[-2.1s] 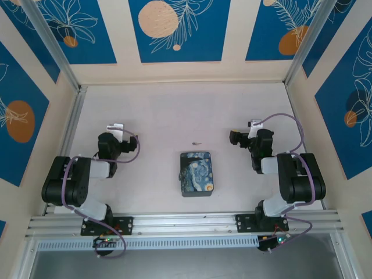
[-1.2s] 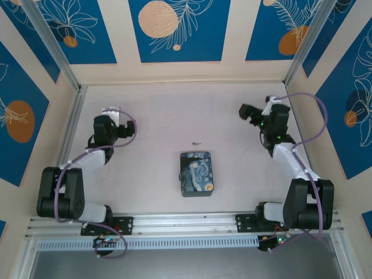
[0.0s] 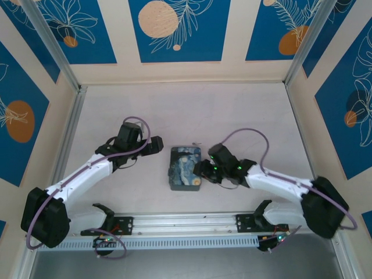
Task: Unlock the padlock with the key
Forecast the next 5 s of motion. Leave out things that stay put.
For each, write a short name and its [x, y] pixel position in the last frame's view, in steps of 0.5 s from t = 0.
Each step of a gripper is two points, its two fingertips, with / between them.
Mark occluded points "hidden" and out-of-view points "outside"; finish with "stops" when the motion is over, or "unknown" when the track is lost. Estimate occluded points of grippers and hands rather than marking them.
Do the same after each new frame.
Starry Night tin box: [185, 169] [162, 156] [162, 156] [161, 150] [160, 141] [159, 141] [159, 142] [159, 144] stops
small blue padlock: [169, 172] hidden hidden [148, 156] [149, 152] [149, 152] [150, 154] [152, 156] [157, 159] [160, 160] [160, 160]
robot's left gripper: [141, 148]/[160, 143] [137, 148]/[156, 143] [133, 154]/[152, 148] [135, 141]/[155, 135] [135, 127]/[155, 121] [136, 124]/[154, 118] [144, 127]/[160, 121] [137, 137]/[153, 128] [139, 145]/[153, 134] [141, 144]/[155, 134] [136, 144]/[151, 133]
robot's right gripper: [195, 171]/[202, 175] [167, 143]/[180, 147] [166, 181]/[178, 181] [159, 172]/[167, 174] [173, 135]/[181, 139] [184, 137]/[195, 143] [172, 139]/[182, 145] [167, 132]/[177, 139] [185, 124]/[195, 130] [196, 140]/[205, 144] [194, 138]/[202, 143]

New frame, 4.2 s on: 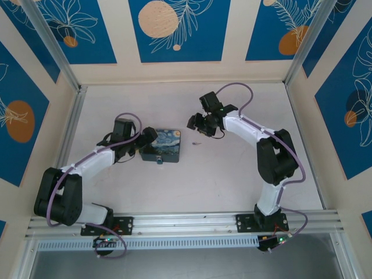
Starry Night tin box: [160, 145] [161, 145] [161, 145] [162, 145] [162, 145] [162, 145] [162, 145] [162, 145] [162, 145] [164, 146] [168, 146]
small blue padlock: [159, 160] [160, 160] [160, 160] [161, 160] [161, 160] [161, 160] [161, 160] [161, 160] [161, 160] [163, 161] [169, 162]
small silver key: [196, 144] hidden hidden hidden [200, 142] [200, 142] [200, 142] [200, 142] [203, 150] [210, 166] [213, 173]
robot's left gripper: [141, 146]/[155, 136] [139, 144]/[154, 133] [133, 144]/[148, 133] [130, 142]/[146, 131] [132, 146]/[148, 136] [134, 147]/[150, 137] [134, 146]/[150, 136] [136, 145]/[152, 136] [136, 146]/[152, 136] [145, 148]/[162, 140] [141, 149]/[158, 139]
robot's right gripper: [191, 127]/[201, 131] [196, 139]/[204, 144] [193, 141]/[200, 146] [194, 144]/[199, 147] [202, 151]/[203, 151] [205, 150]/[214, 155] [197, 136]/[206, 142] [199, 141]/[206, 145] [204, 147]/[205, 147] [212, 162]/[212, 162] [214, 169]/[215, 169]

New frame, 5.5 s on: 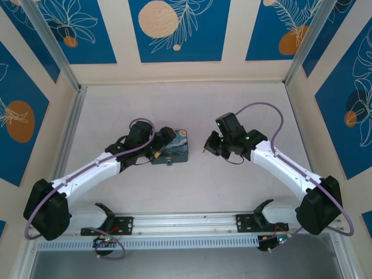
small silver key: [205, 151] [195, 139] [192, 138] [192, 140] [192, 141] [192, 140] [193, 131] [194, 124] [194, 123] [196, 125] [198, 131]
robot's left gripper: [161, 150]/[174, 136] [185, 150]/[189, 134] [192, 144]/[194, 133] [192, 141]/[193, 135] [192, 139]/[192, 139] [193, 130]/[193, 130] [195, 123]/[195, 123] [194, 113]/[194, 113] [194, 111]/[194, 111] [194, 113]/[194, 112] [179, 121]/[189, 110]
robot's right gripper: [207, 147]/[207, 147] [198, 135]/[198, 136] [195, 134]/[195, 135] [196, 137]/[196, 137] [196, 138]/[197, 138] [210, 142]/[217, 149] [206, 123]/[209, 127] [198, 119]/[199, 122] [195, 119]/[196, 121] [195, 119]/[195, 120] [205, 128]/[205, 128]

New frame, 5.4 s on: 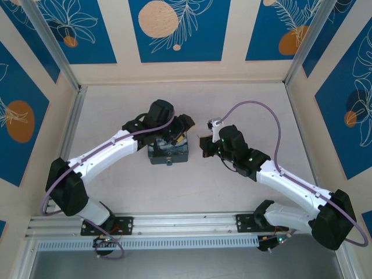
small silver key: [199, 137] [196, 136] [193, 136] hidden hidden [196, 129] [193, 118] stops
robot's left gripper: [184, 135]/[193, 126] [189, 140]/[196, 131] [192, 139]/[196, 134] [194, 136]/[195, 135] [196, 132]/[196, 132] [194, 121]/[194, 121] [190, 110]/[190, 110] stops
robot's right gripper: [201, 138]/[201, 138] [197, 138]/[197, 138] [196, 137]/[196, 137] [195, 138]/[195, 137] [210, 126]/[221, 126] [207, 122]/[211, 128] [200, 114]/[201, 119] [197, 108]/[197, 113] [195, 109]/[195, 112] [195, 111]/[195, 114] [193, 113]/[193, 115]

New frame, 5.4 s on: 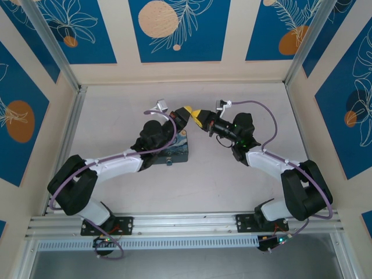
Starry Night tin box: [168, 146] [168, 146] [168, 146] [173, 148] [185, 151] [190, 152] [193, 153] [195, 153] [195, 153] [198, 151] [201, 149]
small blue padlock: [169, 162] [169, 162] [169, 162] [173, 163] [183, 166] [188, 168] [192, 168] [195, 169] [195, 169] [195, 167] [198, 164]
small silver key: [192, 116] [200, 133] [207, 149] [211, 155] [211, 154] [211, 151] [210, 148] [209, 146] [207, 152] stops
robot's left gripper: [190, 108]/[190, 108] [175, 117]/[184, 107] [141, 136]/[157, 126] [147, 143]/[165, 137] [166, 144]/[183, 138] [169, 155]/[185, 147] [174, 156]/[189, 148] [163, 159]/[179, 154] [183, 174]/[198, 178] [191, 169]/[205, 175] [199, 166]/[212, 170]
robot's right gripper: [192, 113]/[192, 114] [199, 120]/[199, 121] [207, 144]/[207, 144] [213, 153]/[213, 153] [215, 154]/[215, 154] [215, 151]/[215, 152] [214, 149]/[214, 149] [212, 146]/[212, 147] [209, 150]/[209, 150] stops

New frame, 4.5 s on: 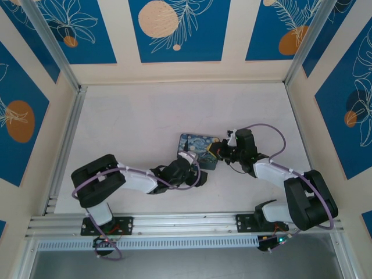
Starry Night tin box: [198, 151] [201, 149] [203, 148] [204, 148] [205, 148] [205, 148] [205, 148] [202, 148] [194, 146] [189, 146] [192, 146]
small silver key: [206, 151] [206, 151] [207, 151] [207, 151] [207, 150] [207, 150] [207, 150] [207, 154] [207, 163] [208, 170] [208, 171]
robot's left gripper: [191, 169]/[205, 174] [199, 166]/[212, 170] [203, 165]/[214, 166] [205, 165]/[215, 166] [206, 165]/[214, 163] [208, 166]/[216, 165] [207, 165]/[211, 164] [208, 164]/[209, 163] [195, 161]/[196, 161] [188, 160]/[189, 160] [193, 158]/[193, 158]
robot's right gripper: [208, 148]/[208, 148] [208, 148]/[209, 148] [209, 147]/[210, 148] [209, 147]/[210, 147] [209, 146]/[210, 147] [209, 146]/[209, 146] [209, 146]/[210, 146] [210, 146]/[210, 146] [213, 145]/[213, 145] [209, 168]/[209, 169] [208, 167]/[209, 167]

